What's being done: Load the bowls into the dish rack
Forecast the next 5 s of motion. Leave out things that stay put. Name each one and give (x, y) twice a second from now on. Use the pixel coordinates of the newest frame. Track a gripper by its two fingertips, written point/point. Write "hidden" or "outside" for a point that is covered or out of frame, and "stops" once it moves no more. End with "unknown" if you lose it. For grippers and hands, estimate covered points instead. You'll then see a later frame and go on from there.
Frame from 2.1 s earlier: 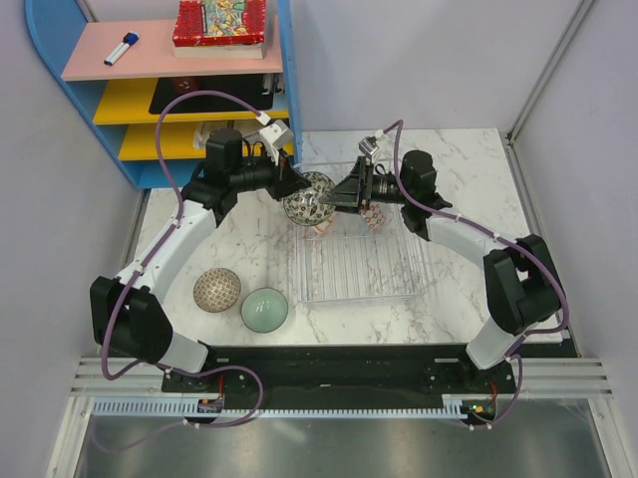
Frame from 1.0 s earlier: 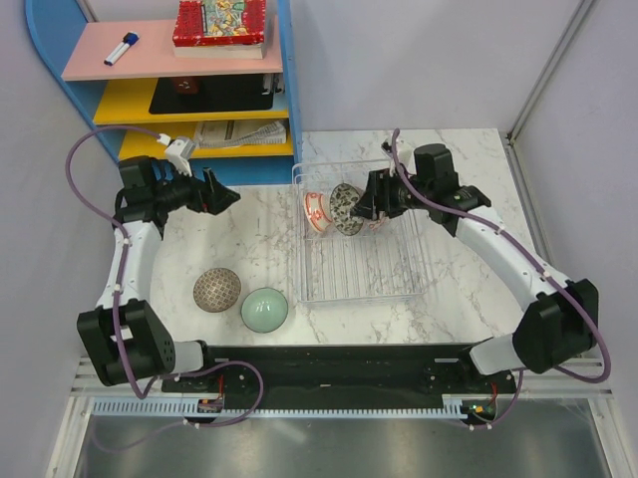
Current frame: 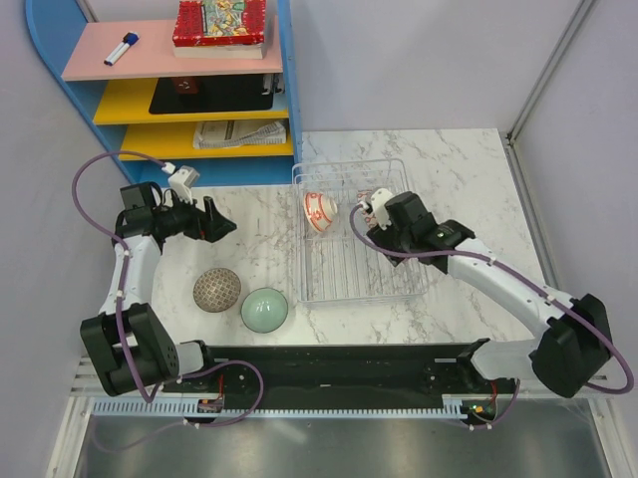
brown lattice-patterned bowl: (217, 290) (217, 290) (217, 290) (217, 290) (217, 290) (217, 290) (217, 290) (217, 290) (218, 276) (252, 229) (280, 231)
robot's left gripper: (213, 218)/(235, 225) (214, 220)/(236, 227) (214, 220)/(236, 227) (213, 220)/(235, 227) (213, 221)/(234, 229) (204, 227)/(229, 235) (194, 244)/(219, 254) (199, 269)/(219, 282) (209, 267)/(209, 267) (253, 213)/(253, 213) (274, 210)/(274, 210)
robot's right gripper: (390, 250)/(408, 232) (382, 245)/(393, 226) (380, 248)/(386, 231) (377, 264)/(386, 235) (375, 273)/(383, 241) (377, 263)/(388, 232) (367, 243)/(385, 210) (369, 250)/(386, 217) (368, 251)/(385, 219) (349, 210)/(375, 183) (314, 229)/(324, 219)

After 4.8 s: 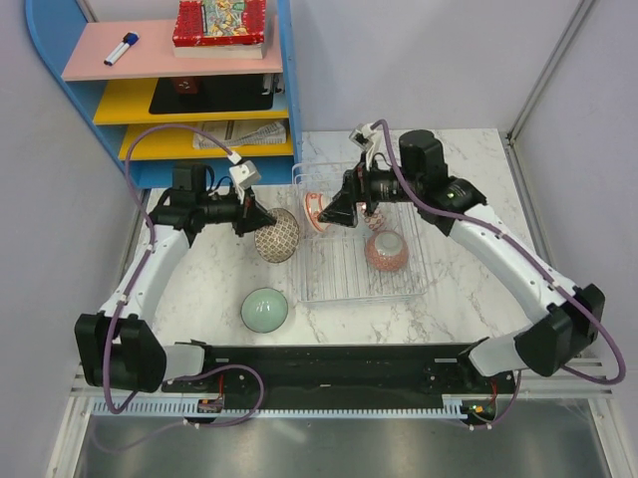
brown lattice-patterned bowl: (277, 235) (286, 224) (290, 227) (293, 229) (293, 229) (310, 226) (342, 224) hidden hidden (327, 248) hidden
pale green bowl: (264, 310) (264, 310) (264, 310) (264, 310) (264, 310) (264, 310) (264, 310) (264, 310) (264, 310) (256, 311) (251, 305)
robot's left gripper: (276, 219)/(276, 219) (283, 207)/(283, 207) (287, 207)/(287, 207) (290, 210)/(290, 210) (290, 209)/(290, 209) (279, 191)/(298, 219) (238, 227)/(259, 247) (240, 251)/(257, 273) (241, 273)/(254, 295) (247, 301)/(250, 306) (248, 296)/(248, 296)
robot's right gripper: (319, 216)/(333, 199) (310, 231)/(317, 227) (309, 229)/(315, 226) (308, 228)/(312, 226) (308, 226)/(311, 225) (315, 224)/(323, 224) (346, 237)/(363, 217) (344, 257)/(353, 230) (330, 262)/(333, 235) (325, 261)/(326, 234) (324, 268)/(325, 236)

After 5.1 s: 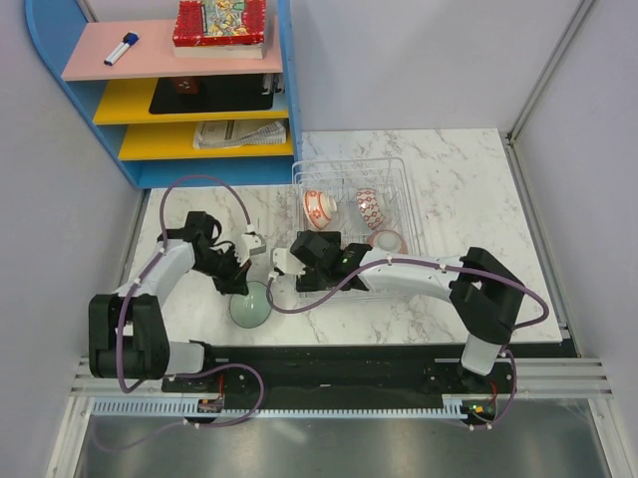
pale green bowl: (250, 304) (254, 276) (263, 244) (288, 228) (299, 229) (301, 228) (302, 227) (302, 228) (306, 235) (339, 235) hidden
robot's left gripper: (248, 292)/(248, 292) (247, 268)/(247, 268) (259, 225)/(259, 225) (281, 209)/(281, 209) (292, 211)/(292, 211) (295, 207)/(295, 207) (296, 208)/(296, 208) (296, 209)/(296, 209) (291, 191)/(308, 220) (262, 185)/(286, 212) (235, 197)/(261, 218)
robot's right gripper: (325, 272)/(326, 239) (327, 273)/(328, 239) (334, 200)/(359, 172) (324, 216)/(333, 210) (324, 216)/(328, 213) (322, 219)/(326, 215) (313, 229)/(318, 226) (313, 230)/(317, 225) (313, 234)/(320, 228) (342, 241)/(356, 224) (367, 258)/(376, 234)

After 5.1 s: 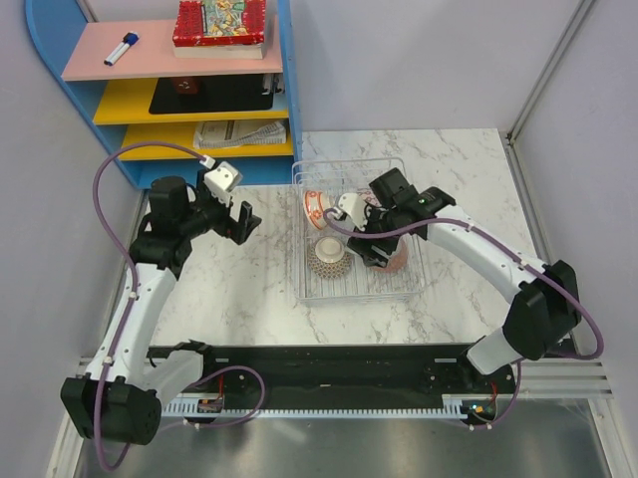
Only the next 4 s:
robot's left gripper: (233, 197)/(260, 218) (228, 209)/(255, 228) (225, 210)/(253, 228) (225, 209)/(252, 228) (224, 209)/(252, 228) (224, 209)/(252, 227) (227, 212)/(254, 231) (236, 202)/(259, 225) (239, 206)/(261, 232)
robot's right gripper: (366, 263)/(374, 239) (357, 276)/(359, 250) (355, 277)/(355, 249) (355, 277)/(355, 250) (351, 285)/(350, 252) (346, 289)/(347, 255) (343, 291)/(345, 257) (379, 192)/(406, 160) (428, 213)/(460, 191)

